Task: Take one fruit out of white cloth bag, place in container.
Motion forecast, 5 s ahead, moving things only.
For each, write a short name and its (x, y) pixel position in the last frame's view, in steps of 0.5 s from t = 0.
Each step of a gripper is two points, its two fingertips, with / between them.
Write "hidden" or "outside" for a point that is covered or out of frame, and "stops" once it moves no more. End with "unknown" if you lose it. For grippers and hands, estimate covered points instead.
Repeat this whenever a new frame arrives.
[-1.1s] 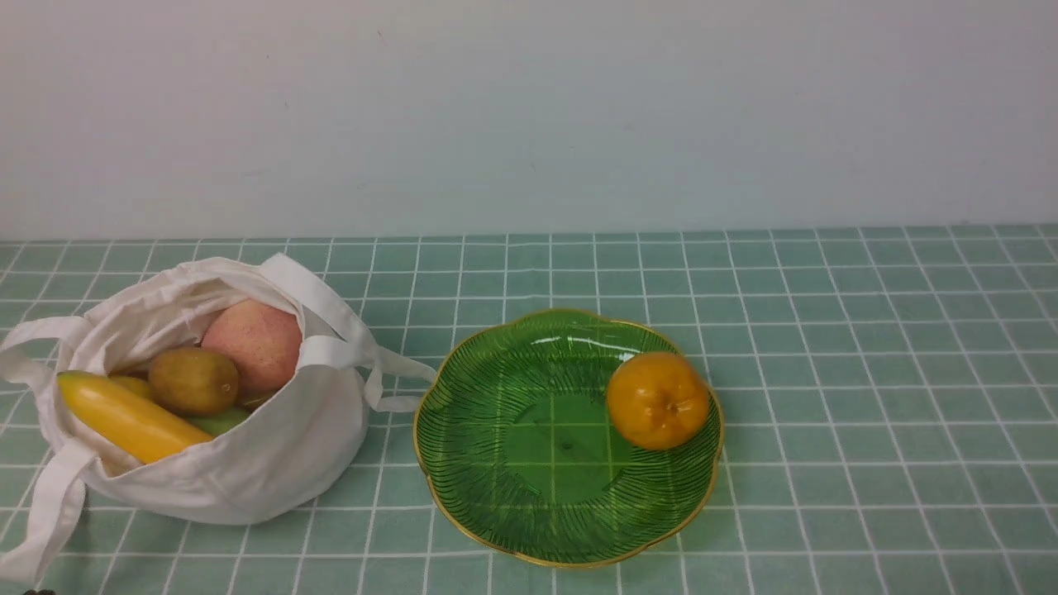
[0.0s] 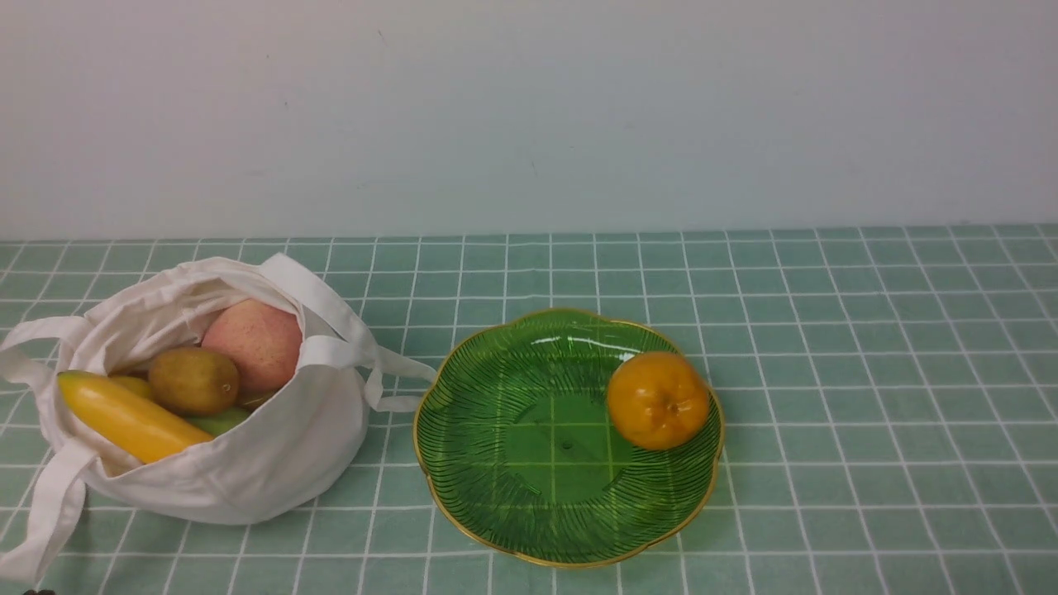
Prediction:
yellow banana: (155, 431) (155, 431) (155, 431) (155, 431) (155, 431) (155, 431) (155, 431) (155, 431) (160, 396) (165, 359) (170, 321)
robot's left gripper: outside (41, 569)/(41, 569) outside outside outside (64, 380)/(64, 380) (26, 369)/(53, 358) (39, 397)/(117, 363) (69, 385)/(120, 360) (57, 345)/(90, 331) (53, 203)/(83, 190)

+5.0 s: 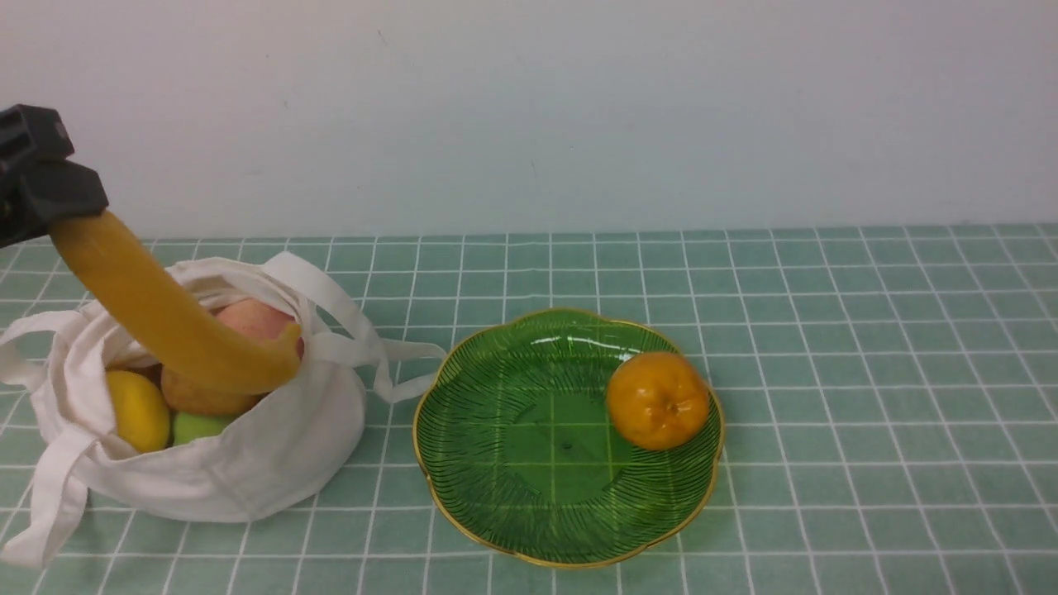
yellow banana: (170, 319) (355, 287) (515, 400) (554, 460) (540, 468) stops
brown kiwi: (208, 385) (231, 395) (253, 418) hidden hidden hidden hidden hidden hidden hidden hidden
robot's left gripper: (59, 197)/(89, 183) (238, 106)/(256, 97) (476, 269)/(495, 267) (509, 342)/(527, 332) (432, 350)/(481, 346) (155, 169)/(155, 169) outside outside outside outside outside

